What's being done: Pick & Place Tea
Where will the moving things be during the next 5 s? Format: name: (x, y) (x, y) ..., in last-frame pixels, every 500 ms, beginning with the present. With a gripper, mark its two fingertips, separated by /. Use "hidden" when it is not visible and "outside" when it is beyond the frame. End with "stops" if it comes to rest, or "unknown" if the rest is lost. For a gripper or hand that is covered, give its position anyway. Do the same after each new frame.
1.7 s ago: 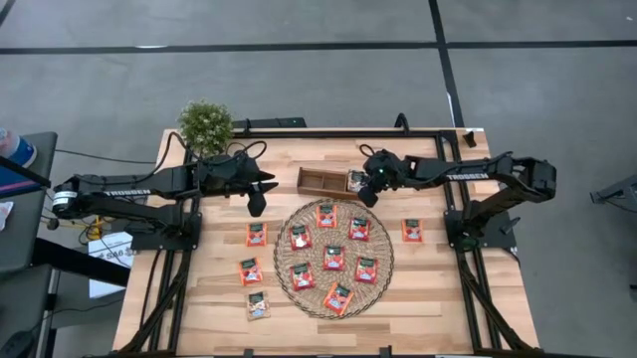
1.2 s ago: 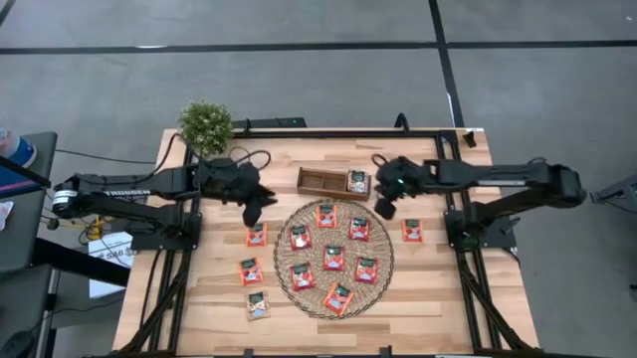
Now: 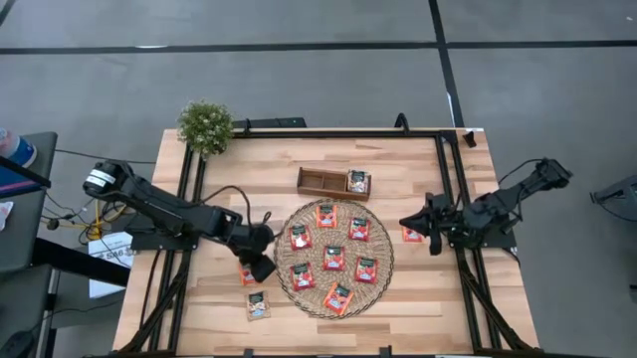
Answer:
robot's left gripper: (267, 268)/(270, 273) (256, 284)/(260, 288) (257, 291)/(262, 298) (262, 300)/(266, 308) (254, 296)/(259, 307) (258, 290)/(262, 301) (258, 290)/(261, 301) (254, 294)/(258, 306) (261, 302)/(261, 304) (265, 295)/(265, 295) (297, 238)/(297, 238)

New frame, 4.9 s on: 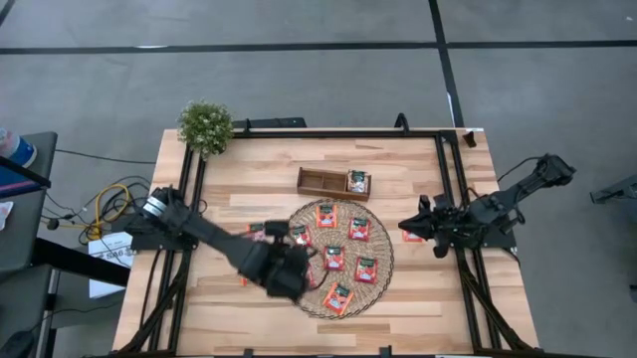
beige tea packet: hidden hidden (350, 191) (350, 184) (352, 185) (352, 184) (351, 182) (354, 179) stops
robot's left gripper: (289, 251)/(289, 251) (330, 199)/(330, 199) (339, 184)/(339, 184) (338, 177)/(338, 177) (338, 178)/(338, 178) (338, 179)/(338, 179) (336, 168)/(336, 176) (298, 179)/(300, 191) (293, 188)/(297, 198) (284, 184)/(289, 193) (265, 177)/(270, 185)
robot's right gripper: (398, 226)/(398, 226) (377, 213)/(377, 207) (354, 191)/(355, 183) (339, 181)/(340, 173) (339, 177)/(340, 172) (340, 174)/(340, 174) (342, 169)/(342, 169) (349, 172)/(349, 172) (365, 166)/(365, 166) (361, 171)/(361, 171) (360, 175)/(360, 175)

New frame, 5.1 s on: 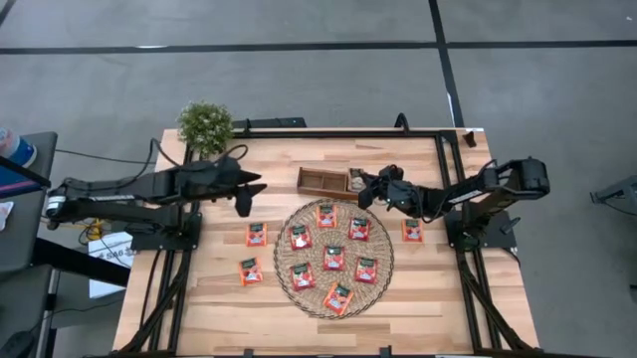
robot's right gripper: (361, 174)/(361, 174) (363, 173)/(363, 173) (363, 171)/(365, 170) (361, 171)/(365, 169) (351, 177)/(355, 174) (352, 183)/(355, 180) (354, 190)/(357, 187) (356, 188)/(359, 185) (355, 182)/(357, 179) (356, 187)/(356, 187) (354, 195)/(354, 195)

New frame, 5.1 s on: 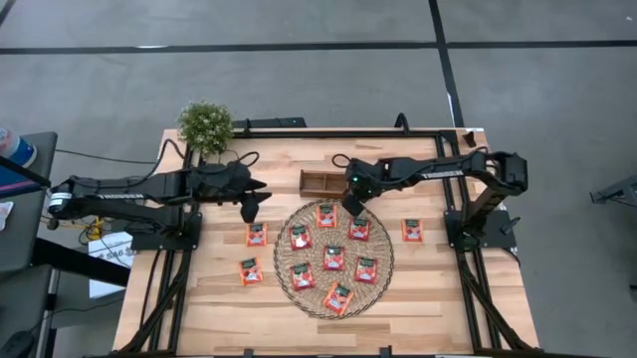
robot's right gripper: (354, 193)/(354, 193) (356, 189)/(356, 189) (356, 189)/(356, 189) (371, 182)/(371, 182) (405, 213)/(405, 213) (413, 225)/(415, 216) (413, 225)/(417, 212) (415, 228)/(420, 216) (413, 223)/(415, 219) (420, 220)/(420, 220) (413, 218)/(414, 215)

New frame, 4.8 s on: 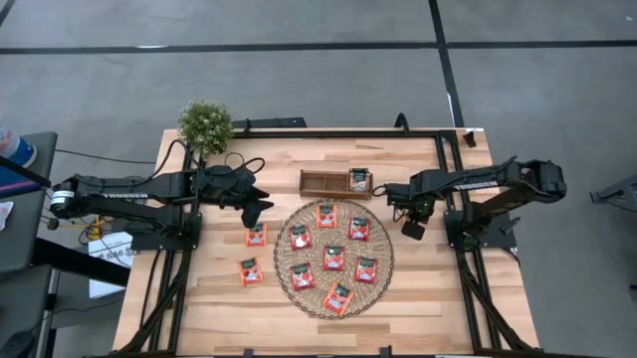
orange tea packet: (411, 225) hidden (412, 227) (410, 222) (408, 214) (377, 208) (338, 204) (321, 201) hidden hidden hidden
robot's right gripper: (418, 218)/(418, 218) (413, 220)/(417, 211) (417, 228)/(422, 220) (419, 217)/(419, 217) (424, 208)/(424, 208) (380, 177)/(380, 177) (345, 166)/(345, 166) (341, 169)/(341, 169) stops

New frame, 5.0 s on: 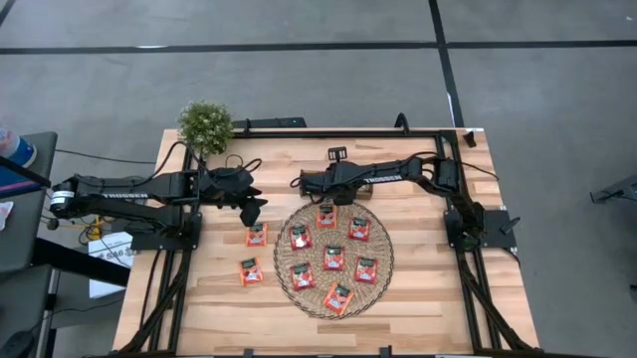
robot's right gripper: (341, 170)/(340, 166) (337, 170)/(336, 165) (347, 188)/(346, 182) (336, 211)/(335, 205) (326, 215)/(325, 209) (324, 216)/(321, 207) (327, 218)/(324, 207) (326, 213)/(324, 203) (325, 215)/(324, 208) (326, 211)/(326, 211) (328, 206)/(328, 206)

